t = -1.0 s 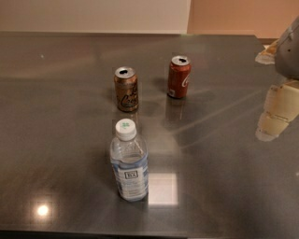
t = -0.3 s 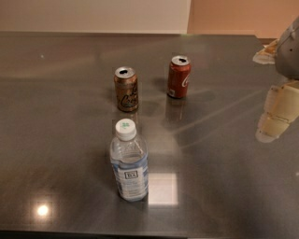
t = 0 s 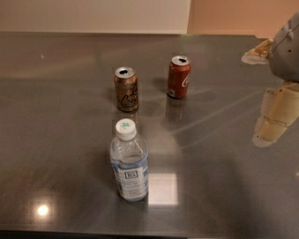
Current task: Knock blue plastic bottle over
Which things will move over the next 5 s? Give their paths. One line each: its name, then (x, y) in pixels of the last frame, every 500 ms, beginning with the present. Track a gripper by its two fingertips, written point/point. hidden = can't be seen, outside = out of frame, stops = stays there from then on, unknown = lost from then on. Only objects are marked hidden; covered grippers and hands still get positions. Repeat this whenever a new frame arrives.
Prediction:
plastic bottle with blue label: (130, 163) (130, 163) (130, 163) (130, 163) (130, 163) (130, 163) (130, 163) (130, 164) (128, 167) (129, 167) (144, 147)
robot gripper: (242, 60)/(258, 144) (215, 74)/(244, 165) (187, 93)/(227, 189) (164, 105)/(208, 207) (142, 105)/(185, 211) (130, 101)/(167, 206) (125, 104)/(156, 205) (127, 116)/(148, 201) (127, 142)/(131, 184) (127, 142)/(129, 181) (142, 122)/(142, 161)

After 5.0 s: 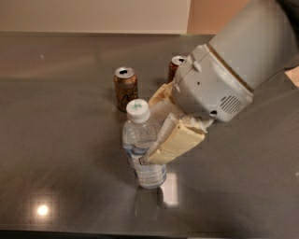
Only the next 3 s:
plastic bottle with blue label: (144, 147) (171, 123) (195, 112) (210, 118) (216, 125) (218, 134) (220, 143)
robot gripper: (142, 122)/(142, 161) (167, 100)/(171, 135) (188, 90)/(195, 121) (198, 97)/(206, 127) (201, 107)/(210, 136) (200, 119)/(211, 147) (200, 130)/(212, 158)

